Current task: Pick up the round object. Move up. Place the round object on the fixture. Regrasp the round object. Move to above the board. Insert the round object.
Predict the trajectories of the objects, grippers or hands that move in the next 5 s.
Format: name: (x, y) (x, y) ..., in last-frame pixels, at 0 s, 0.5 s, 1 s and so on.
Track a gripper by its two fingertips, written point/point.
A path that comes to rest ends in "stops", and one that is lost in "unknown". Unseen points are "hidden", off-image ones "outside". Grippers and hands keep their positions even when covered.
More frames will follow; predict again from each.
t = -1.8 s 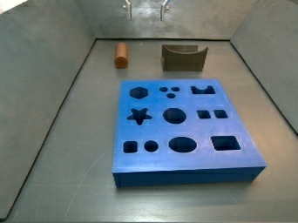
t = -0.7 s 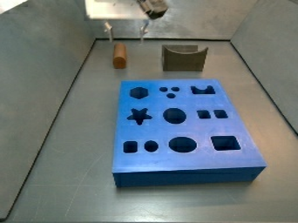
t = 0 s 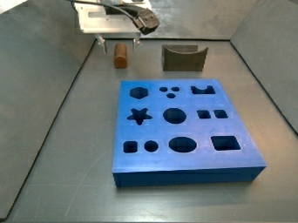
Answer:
brown cylinder: (121, 56) (127, 49) (129, 48) (129, 47) (130, 45) (129, 40) (129, 31) (127, 14) (126, 3) hidden hidden
gripper: (134, 54)/(108, 54) (134, 55)/(123, 55) (136, 54)/(124, 54) (136, 54)/(125, 54) (137, 52)/(125, 53) (136, 50)/(125, 50) (136, 38)/(124, 39) (136, 20)/(123, 20) (135, 2)/(121, 2) outside outside

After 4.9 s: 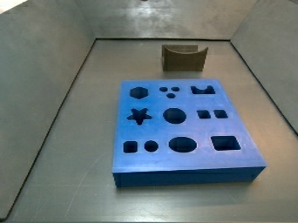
brown cylinder: hidden hidden (169, 0) (175, 0) (179, 0) (183, 4) (184, 21) (185, 39) (186, 45) (186, 47) (186, 47)
gripper: outside outside (176, 2)/(161, 2) (185, 2)/(171, 3) (193, 3)/(179, 3) (193, 5)/(179, 5) (190, 32)/(178, 32) (190, 48)/(178, 48) (198, 50)/(171, 50) (203, 32)/(174, 32) (207, 13)/(177, 13)

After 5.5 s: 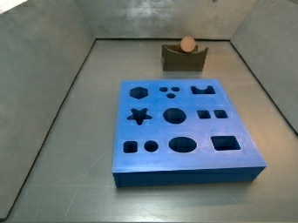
gripper: (214, 0)/outside (215, 2)/outside (214, 2)/outside (212, 3)/outside (211, 2)/outside (211, 1)/outside outside outside outside outside (201, 15)/(170, 12)

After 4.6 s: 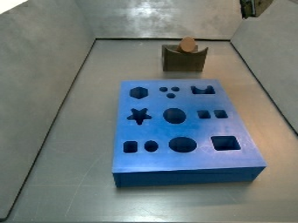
brown cylinder: (185, 47) (185, 47) (185, 47) hidden hidden hidden (178, 20) (175, 3) hidden hidden hidden
gripper: outside (200, 18)/(170, 16) (196, 38)/(169, 38) (196, 49)/(170, 50) (190, 52)/(174, 52) (186, 43)/(174, 43) (185, 24)/(172, 24) (184, 2)/(170, 1) outside outside outside

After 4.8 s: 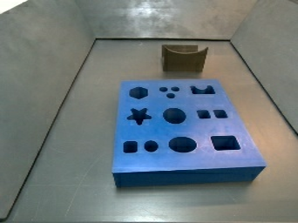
brown cylinder: hidden hidden hidden hidden (153, 25) (153, 30) (154, 31) (157, 32) (160, 39) (165, 47) (175, 57)
gripper: outside outside outside outside (166, 30)/(143, 28) (166, 35)/(143, 33) (166, 36)/(143, 34) (172, 35)/(149, 33) (177, 37)/(153, 35) (179, 53)/(154, 51) (188, 60)/(164, 58)

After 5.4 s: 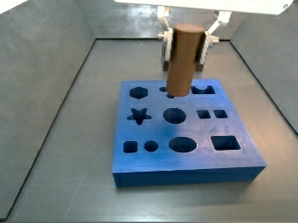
brown cylinder: (184, 60) (190, 67) (184, 78) (180, 89) (182, 89) (183, 89) (182, 89) (180, 90) (177, 93) (165, 101) (169, 117)
blue board with shaped holes: (183, 133) (183, 133) (183, 133) (183, 133) (183, 133) (183, 133) (183, 133) (183, 133) (180, 133) (171, 135) (175, 142)
gripper: (197, 62)/(173, 60) (204, 69)/(180, 66) (197, 77)/(173, 74) (192, 93)/(170, 91) (189, 92)/(167, 90) (196, 91)/(174, 89) (194, 93)/(172, 90) (193, 94)/(171, 91) (192, 96)/(170, 93) (176, 106)/(155, 103) (182, 125)/(162, 121)

